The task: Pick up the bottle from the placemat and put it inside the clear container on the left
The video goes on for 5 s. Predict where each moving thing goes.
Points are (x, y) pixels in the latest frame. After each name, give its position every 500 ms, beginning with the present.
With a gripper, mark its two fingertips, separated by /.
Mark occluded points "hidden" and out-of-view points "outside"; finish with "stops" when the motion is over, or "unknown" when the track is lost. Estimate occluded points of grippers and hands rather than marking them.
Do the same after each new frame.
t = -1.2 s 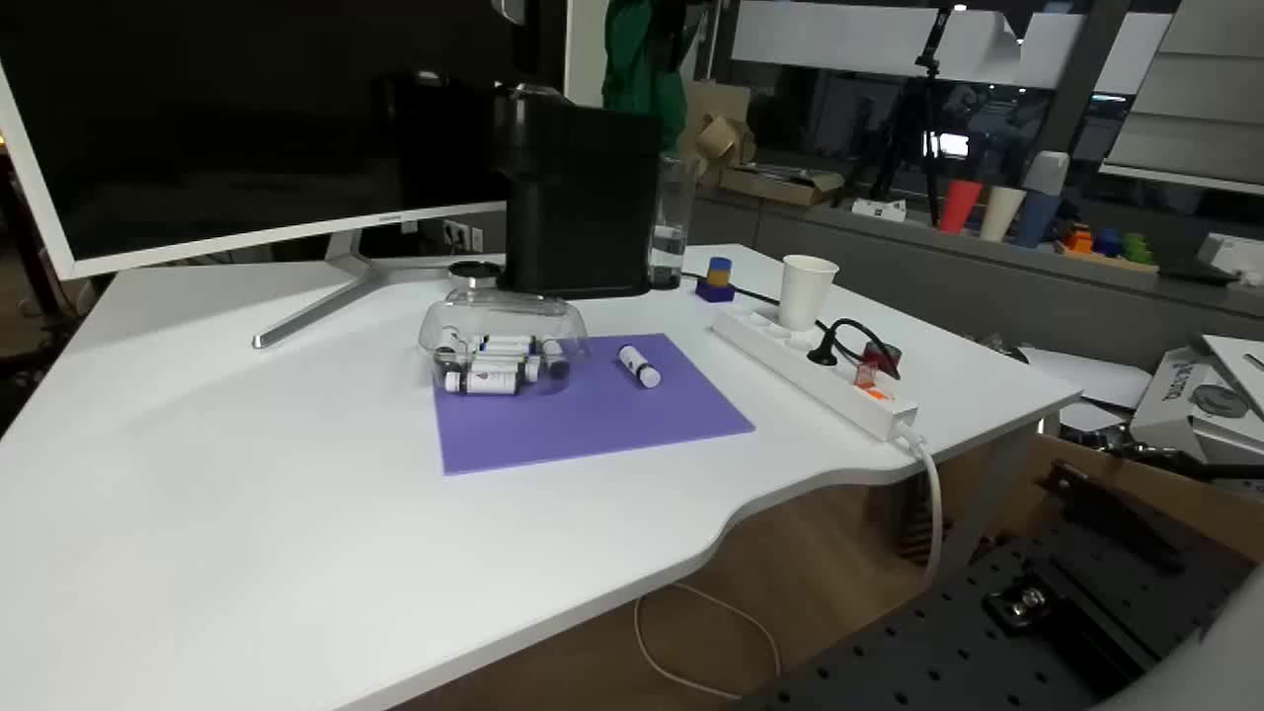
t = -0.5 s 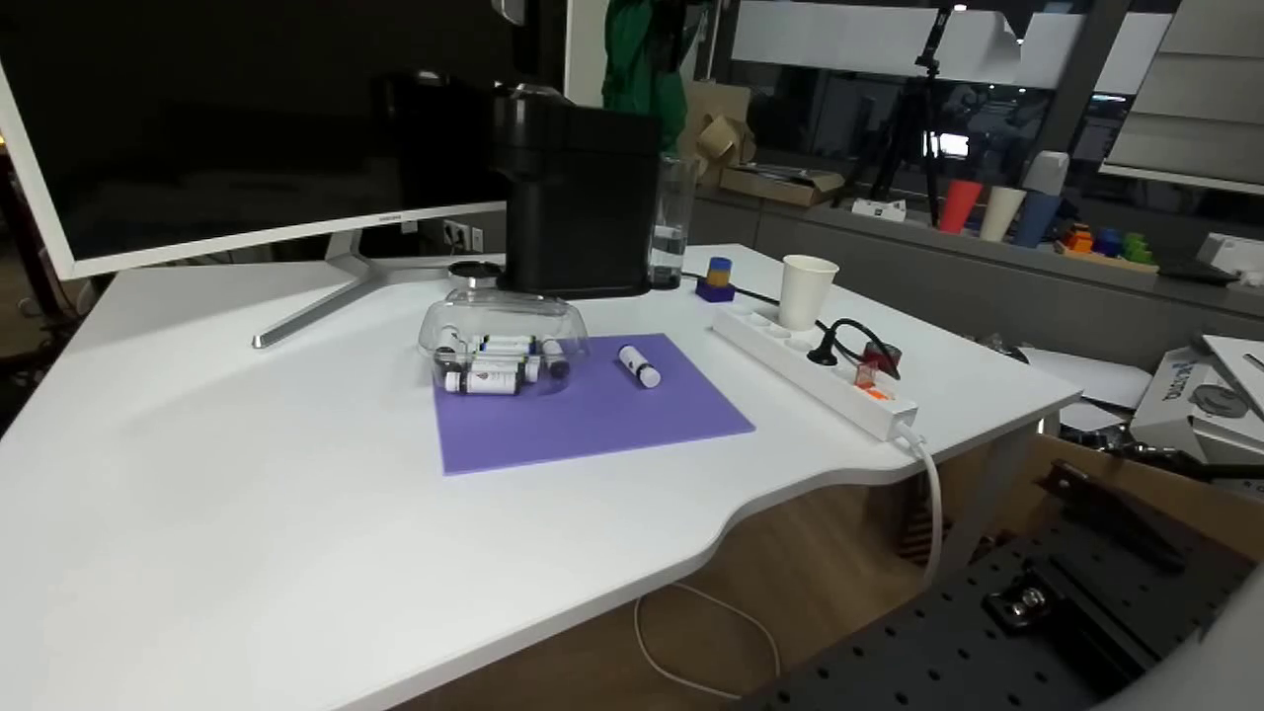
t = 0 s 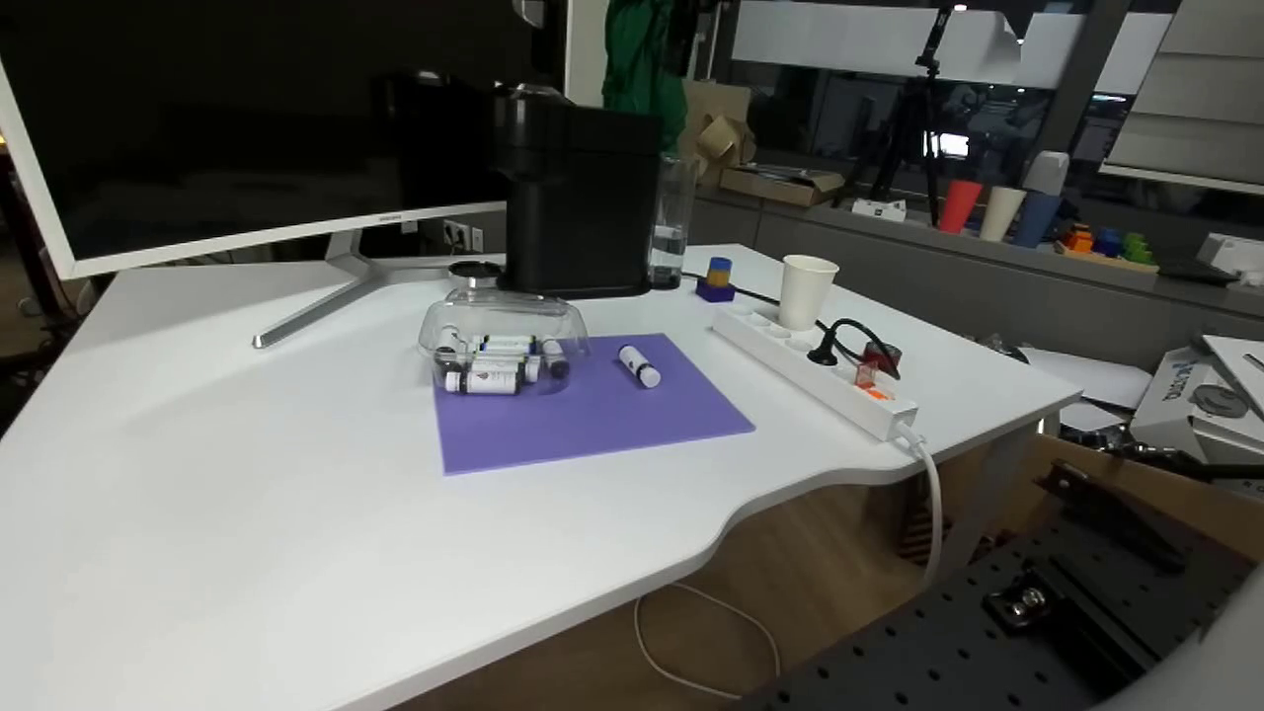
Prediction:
small white-labelled bottle: (638, 365) (638, 365) (638, 365) (638, 365) (638, 365) (638, 365) (639, 365) (644, 363) (619, 321) (584, 309) (535, 331)
black robot gripper: outside (668, 122)/(760, 128) (661, 162)/(746, 165) (651, 221)/(725, 220) (641, 280)/(704, 275) (634, 341)/(694, 333) (629, 359)/(676, 351) (636, 367)/(652, 361) (613, 327)/(629, 323) (578, 307)/(597, 302) (531, 308)/(556, 302)

